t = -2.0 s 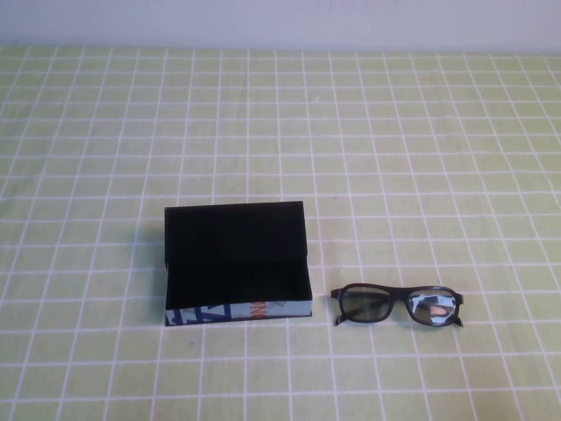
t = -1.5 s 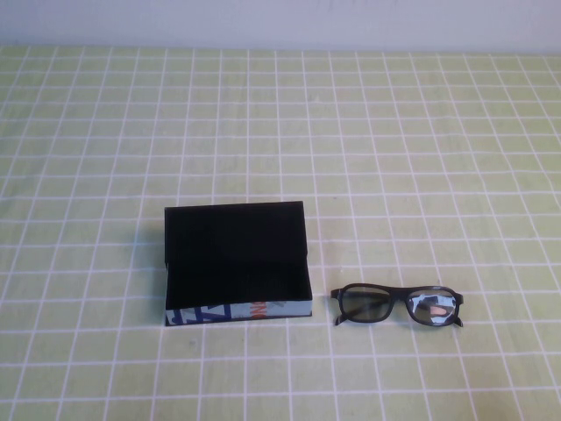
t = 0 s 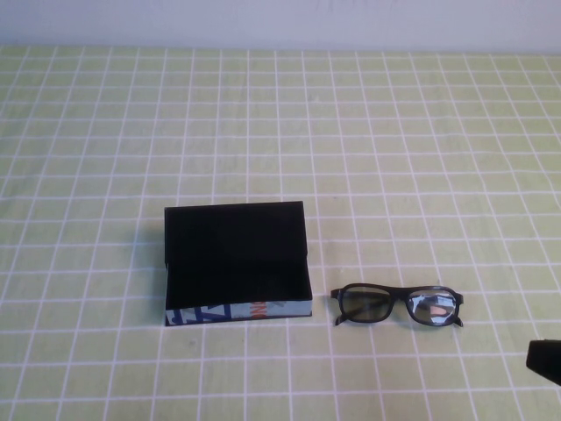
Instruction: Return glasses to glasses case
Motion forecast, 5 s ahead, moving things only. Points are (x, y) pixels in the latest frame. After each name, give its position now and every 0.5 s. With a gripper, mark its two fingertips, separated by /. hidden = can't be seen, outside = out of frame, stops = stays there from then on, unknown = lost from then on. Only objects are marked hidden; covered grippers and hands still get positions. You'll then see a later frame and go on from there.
black-framed glasses: (397, 305) (397, 305) (397, 305) (397, 305) (397, 305) (396, 302) (395, 300) (395, 301) (398, 302) (405, 306) (315, 263)
robot's right gripper: (540, 353)/(540, 353) (484, 335)/(484, 335) (388, 324)/(388, 324) (399, 303)/(396, 273) (407, 299)/(401, 266) (401, 309)/(395, 277) (400, 314)/(394, 283) (400, 310)/(393, 281) (398, 311)/(393, 285) (407, 315)/(405, 310) (323, 264)/(322, 258)

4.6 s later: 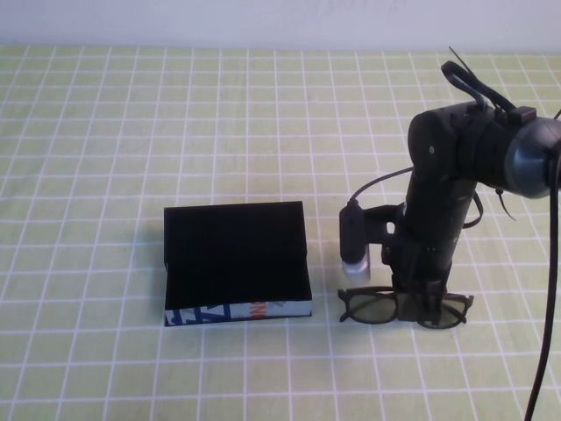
black-framed glasses: (406, 307) (292, 252) (237, 277) (238, 287) stops
robot's left gripper: outside outside outside outside outside outside outside outside outside (152, 343)/(152, 343) (217, 336)/(217, 336)
robot's right gripper: (405, 317)/(404, 311) (291, 260)/(290, 254) (234, 287)/(234, 281) (238, 296)/(238, 290) (241, 303)/(240, 283) (257, 231)/(260, 214) (304, 183)/(304, 183) (319, 166)/(319, 166) (309, 170)/(309, 170) (309, 170)/(309, 170) (303, 167)/(303, 167)

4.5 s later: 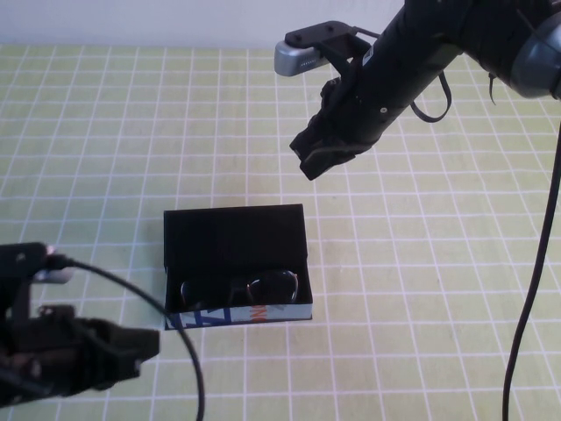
black glasses case with patterned sides: (238, 267) (238, 266) (238, 264) (239, 266) (240, 269) (238, 280) (234, 293) stops
robot's left gripper: (152, 343)/(152, 343) (217, 336)/(217, 336) (221, 324)/(221, 324) (221, 324)/(221, 324) (220, 324)/(220, 324) (216, 324)/(216, 324) (209, 325)/(209, 325) (179, 267)/(179, 267) outside (6, 347)/(6, 347) (6, 347)/(6, 347)
robot's right gripper: (309, 170)/(309, 170) (303, 167)/(303, 167) (284, 181)/(284, 181) (267, 205)/(267, 205) (268, 211)/(268, 211) (262, 224)/(262, 224) (248, 282)/(248, 282) (256, 300)/(256, 300) (268, 241)/(268, 241) (356, 260)/(356, 260) (459, 356)/(459, 356)

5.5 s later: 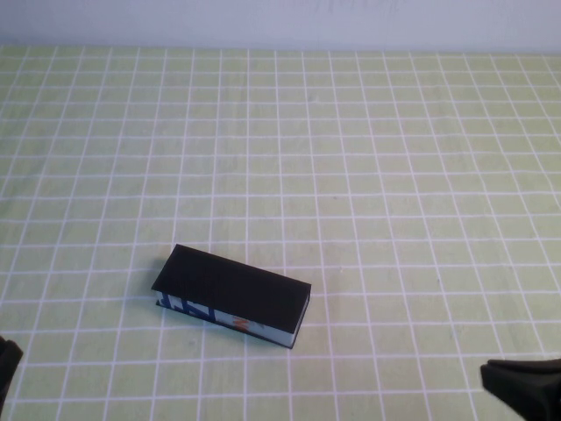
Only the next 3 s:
robot's left gripper: (7, 347)/(7, 347) (4, 346)/(4, 346) (2, 345)/(2, 345) outside outside outside outside
robot's right gripper: (483, 377)/(483, 377) outside outside outside outside stops

